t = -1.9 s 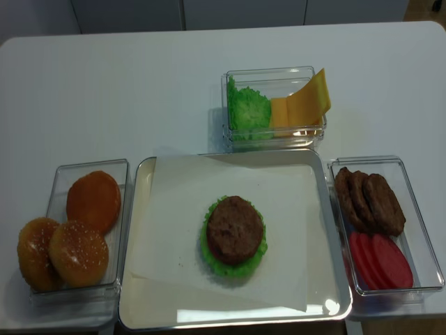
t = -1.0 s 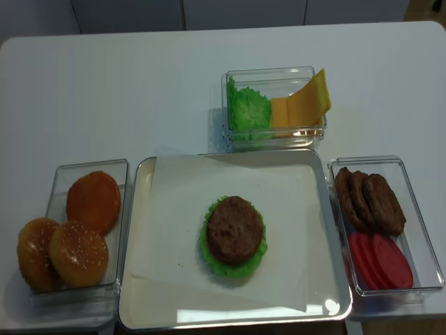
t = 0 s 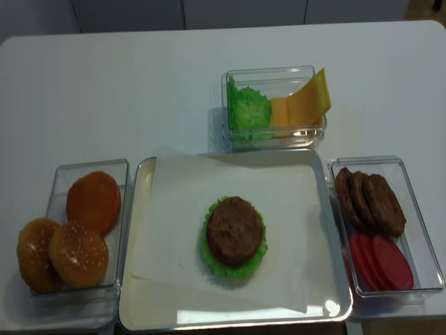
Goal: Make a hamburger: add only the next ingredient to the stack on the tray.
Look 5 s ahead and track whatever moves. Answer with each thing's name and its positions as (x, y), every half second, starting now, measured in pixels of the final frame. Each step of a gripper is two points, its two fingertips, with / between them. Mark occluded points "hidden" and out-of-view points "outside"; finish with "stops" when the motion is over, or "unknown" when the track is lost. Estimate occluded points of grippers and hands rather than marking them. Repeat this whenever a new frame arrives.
yellow cheese slice: (308, 103) (308, 103) (308, 103) (308, 103) (308, 104) (309, 104) (311, 103) (313, 102) (319, 100) (329, 98) (337, 102)
black robot gripper: outside outside (335, 98)/(337, 75) (326, 101)/(325, 77) (321, 107)/(317, 81) (323, 105)/(320, 84) (325, 101)/(322, 84) (327, 96)/(325, 85) (329, 87)/(328, 78) (335, 70)/(334, 63) (339, 62)/(339, 55)

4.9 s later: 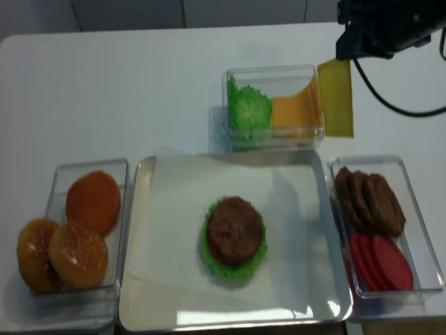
yellow cheese slice: (337, 98) (337, 112) (338, 125) (329, 143) (291, 169) (249, 199) (230, 220) (223, 225) (233, 221) (238, 225) (240, 225)
black robot gripper: (339, 59)/(339, 52) (339, 71)/(339, 65) (339, 84)/(339, 77) (326, 104)/(326, 96) (286, 129)/(285, 122) (243, 159)/(240, 152) (222, 182)/(219, 175) (216, 189)/(213, 183) (226, 184)/(222, 179) (231, 190)/(227, 186) (235, 190)/(230, 187)

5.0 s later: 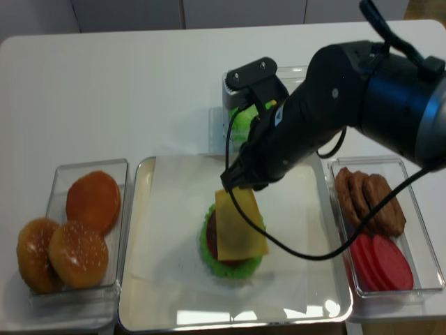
black robot gripper: (235, 190)/(230, 187) (238, 193)/(232, 190) (252, 202)/(235, 195) (293, 186)/(274, 175) (360, 252)/(346, 231) (403, 297)/(393, 269) outside outside outside outside outside

